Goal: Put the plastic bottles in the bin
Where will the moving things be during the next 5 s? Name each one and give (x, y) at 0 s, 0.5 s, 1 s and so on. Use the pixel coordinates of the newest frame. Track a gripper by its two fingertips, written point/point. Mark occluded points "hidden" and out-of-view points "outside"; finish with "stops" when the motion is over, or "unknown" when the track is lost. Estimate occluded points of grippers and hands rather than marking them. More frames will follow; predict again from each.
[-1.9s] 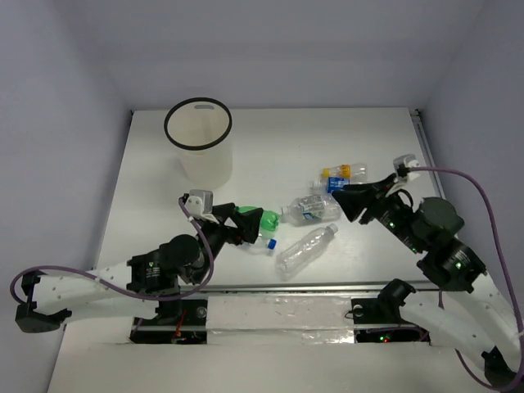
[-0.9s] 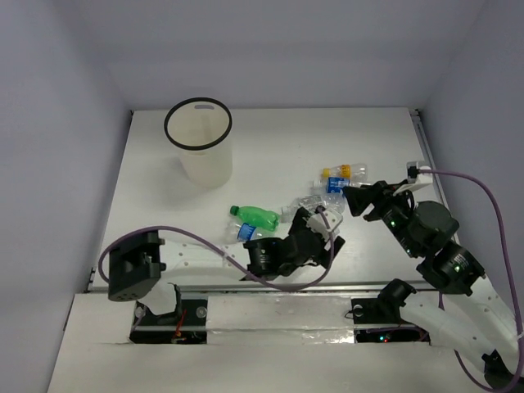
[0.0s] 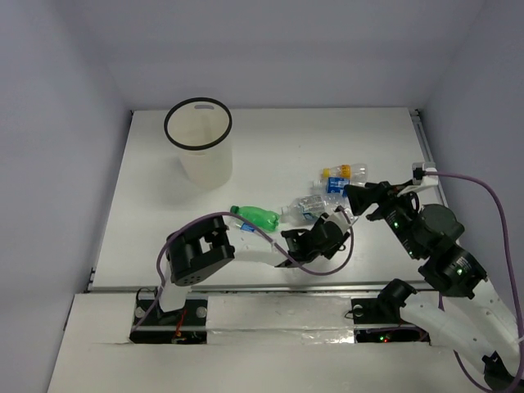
clear unlabeled bottle with white cap: (326, 241) (311, 216) (246, 156) (204, 96) (200, 91) hidden hidden hidden hidden hidden hidden
small bottle with blue cap: (251, 236) (251, 236) (251, 236) (251, 236) (251, 236) (251, 236) (250, 237) (244, 246) (240, 244) (246, 146) (216, 93)
robot's left gripper: (326, 234)/(335, 242) (318, 216)/(329, 225) (232, 132)/(246, 131) (183, 61)/(196, 56) (183, 64)/(196, 61) (176, 70)/(204, 63) (168, 55)/(196, 48) (173, 69)/(197, 62) (169, 136)/(192, 131) (173, 187)/(190, 183) (203, 213)/(216, 206)
robot's right gripper: (346, 183)/(366, 182) (346, 184)/(352, 183) (301, 200)/(304, 199) (289, 208)/(292, 207) (272, 224)/(274, 222) (250, 241)/(263, 228) (236, 237)/(250, 223) (229, 250)/(242, 235) (225, 249)/(237, 237) (229, 139)/(246, 131) (201, 78)/(217, 75)

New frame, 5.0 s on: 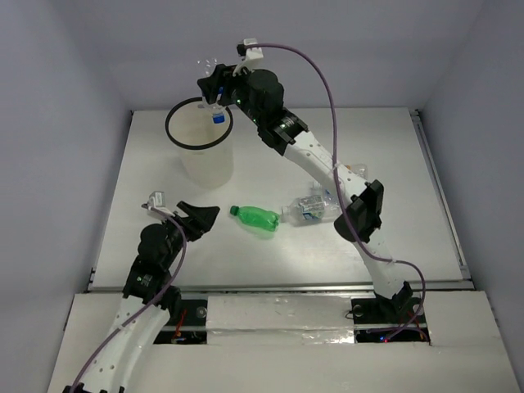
green bottle: (256, 217) (256, 217) (256, 217) (256, 217) (257, 215) (251, 213) (245, 207) (248, 174) (213, 111) (193, 102) (201, 129)
robot's left gripper: (205, 215)/(217, 208) (226, 229)/(243, 220) (238, 236)/(258, 225) (244, 228)/(263, 214) (247, 221)/(268, 207) (237, 218)/(259, 207) (237, 213)/(251, 208) (239, 184)/(253, 180) (211, 120)/(227, 112) (184, 108)/(199, 98) (184, 112)/(209, 98)
robot's right gripper: (200, 80)/(217, 76) (194, 88)/(210, 84) (201, 110)/(222, 101) (239, 123)/(260, 109) (252, 163)/(271, 148) (260, 176)/(277, 160) (271, 187)/(288, 170) (296, 200)/(309, 189) (298, 207)/(311, 199) stops

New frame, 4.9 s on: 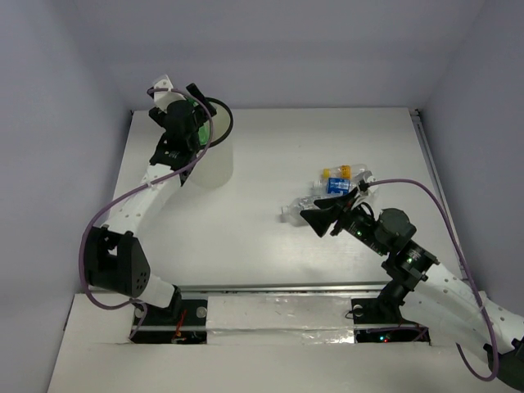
green bottle: (199, 124) (206, 142) stops
clear bottle with white and teal label: (313, 210) (313, 210) (314, 209) (316, 209) (316, 209) (306, 212) (295, 210) (283, 198) (281, 196) (276, 196) (267, 195)
bottle with yellow cap and orange label: (346, 172) (346, 172) (346, 172) (346, 171) (346, 168) (344, 172) (343, 176) hidden (350, 171) (346, 175) (340, 182)
blue-label bottle with white cap: (346, 189) (346, 189) (346, 189) (346, 189) (345, 187) (343, 191) (341, 198) (339, 206) stops
robot's left gripper: (179, 113)/(204, 98) (248, 118)/(261, 117) (310, 177)/(331, 191) (327, 193)/(343, 212) (327, 195)/(337, 205) (309, 209)/(315, 213) (286, 199)/(291, 202) (273, 205)/(299, 219) (275, 176)/(302, 186) (278, 180)/(297, 189) (260, 184)/(275, 188)
robot's right gripper: (300, 211)/(313, 201) (330, 194)/(330, 194) (367, 186)/(378, 190) (367, 189)/(382, 195) (359, 190)/(375, 195) (346, 191)/(363, 196) (328, 180)/(340, 181) (321, 176)/(341, 176) (322, 181)/(342, 182) (325, 174)/(345, 175) (334, 167)/(355, 169)

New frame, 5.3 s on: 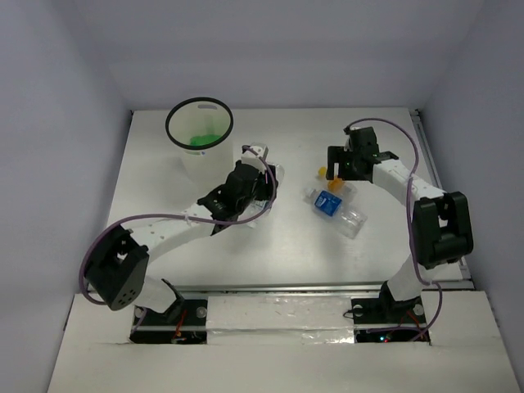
clear bottle with white and teal label: (264, 195) (264, 199) (265, 190) (269, 158) (182, 84) (192, 111) (200, 128) (202, 131) stops
bottle with yellow cap and orange label: (337, 184) (337, 186) (342, 177) (351, 139) (337, 141) (304, 140) (270, 124) (230, 107) (188, 103) (189, 116) (189, 127)
robot's left gripper: (260, 179)/(276, 183) (258, 181)/(274, 185) (257, 181)/(273, 184) (257, 139)/(275, 141) (166, 73)/(184, 64) (164, 80)/(183, 74) (158, 92)/(190, 83) (142, 75)/(168, 64) (146, 99)/(166, 90) (152, 110)/(172, 102) (150, 110)/(170, 102)
robot's right gripper: (328, 176)/(350, 177) (329, 183)/(349, 183) (334, 184)/(348, 183) (343, 139)/(360, 140) (326, 139)/(341, 138) (296, 148)/(310, 143) (260, 126)/(272, 120) (224, 104)/(235, 98) (180, 103)/(192, 100) (178, 117)/(192, 118) (182, 109)/(203, 110)

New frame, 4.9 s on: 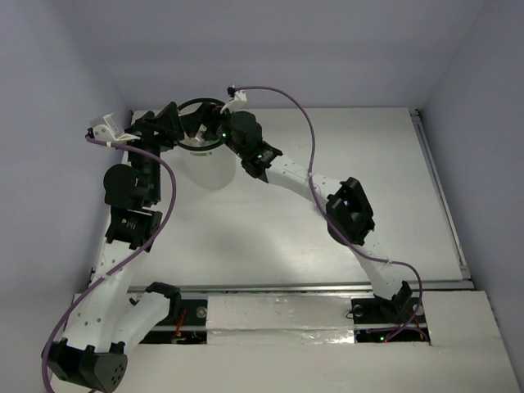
blue-label bottle with white cap: (337, 210) (337, 210) (337, 210) (337, 210) (340, 210) (336, 201) (249, 95) (197, 106) (201, 109) (201, 120) hidden
robot's left gripper: (151, 110)/(171, 102) (167, 108)/(171, 107) (286, 152)/(293, 152) (311, 192)/(336, 187) (320, 197)/(344, 191) (319, 187)/(333, 185) (234, 70)/(251, 62) (154, 78)/(174, 70) (185, 98)/(204, 97) (185, 108)/(211, 106) (179, 97)/(216, 91)
robot's right gripper: (180, 116)/(200, 116) (218, 92)/(221, 91) (343, 105)/(349, 106) (356, 133)/(381, 134) (340, 146)/(365, 144) (341, 147)/(365, 145) (345, 149)/(370, 146) (337, 152)/(361, 149) (336, 153)/(360, 150) (334, 151)/(358, 148) (332, 151)/(356, 148)

